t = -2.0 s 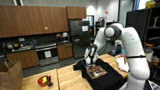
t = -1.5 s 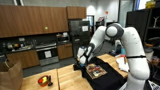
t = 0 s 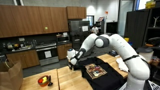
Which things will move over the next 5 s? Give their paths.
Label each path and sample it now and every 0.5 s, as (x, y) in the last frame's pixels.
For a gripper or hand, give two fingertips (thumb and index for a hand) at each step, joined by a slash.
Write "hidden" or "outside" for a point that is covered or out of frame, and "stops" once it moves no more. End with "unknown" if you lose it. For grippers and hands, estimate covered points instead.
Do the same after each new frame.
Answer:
human hand on the left: (94, 31)/(94, 32) (96, 35)/(97, 35) outside outside outside outside outside (20, 62)/(20, 63) outside outside outside
human hand on the right: (97, 32)/(97, 32) outside (108, 36)/(108, 37) outside outside (78, 59)/(78, 60) (65, 63)/(66, 64) (42, 71)/(43, 72) outside outside outside
gripper: (72, 67)/(71, 69) (71, 67)/(70, 69) (73, 64)/(73, 68) (75, 64)/(75, 69) (76, 67)/(76, 69) (75, 68)/(75, 68) (73, 67)/(73, 67) (73, 65)/(73, 65) (76, 64)/(76, 64) (81, 63)/(81, 63) (84, 63)/(84, 63)

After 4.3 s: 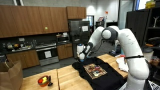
gripper: (80, 63)/(79, 64) (83, 63)/(83, 63) (85, 63)/(84, 64) (84, 64)/(80, 66) (83, 63)/(79, 66) (83, 63)/(79, 66) (88, 58)/(84, 60) (93, 56)/(88, 57) (93, 56)/(88, 58) (93, 56)/(88, 58) (96, 55)/(91, 56)

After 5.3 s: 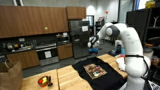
gripper: (96, 55)/(91, 56) (96, 55)/(91, 55) (96, 55)/(91, 55) (98, 53)/(94, 54) (99, 54)/(95, 54) (99, 55)/(96, 56) (100, 55)/(96, 57) (100, 55)/(97, 56) (100, 55)/(97, 56) (98, 56)/(95, 57) (97, 57)/(96, 57)

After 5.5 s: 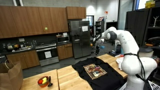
gripper: (98, 54)/(96, 55) (99, 55)/(97, 56) (99, 56)/(97, 57) (98, 58)/(96, 58) (97, 58)/(96, 59) (97, 59)/(96, 59) (96, 58)/(96, 58) (96, 57)/(96, 57) (94, 58)/(94, 58) (91, 59)/(91, 59) (89, 59)/(89, 59)

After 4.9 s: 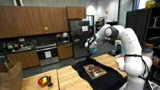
gripper: (89, 59)/(89, 59) (89, 59)/(89, 59) (87, 60)/(87, 60) (85, 60)/(85, 60) (84, 59)/(84, 59) (84, 61)/(84, 61) (83, 64)/(83, 64) (83, 64)/(82, 64) (84, 64)/(81, 65) (84, 60)/(81, 62) (95, 59)/(92, 61)

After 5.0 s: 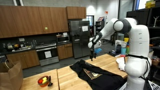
gripper: (95, 59)/(92, 61) (105, 60)/(103, 63) (107, 60)/(106, 63) (107, 63)/(106, 67) (108, 65)/(108, 68) (108, 65)/(109, 69) (105, 65)/(106, 69) (105, 67)/(106, 71) (105, 68)/(106, 73) (105, 70)/(106, 75) (105, 72)/(106, 75)

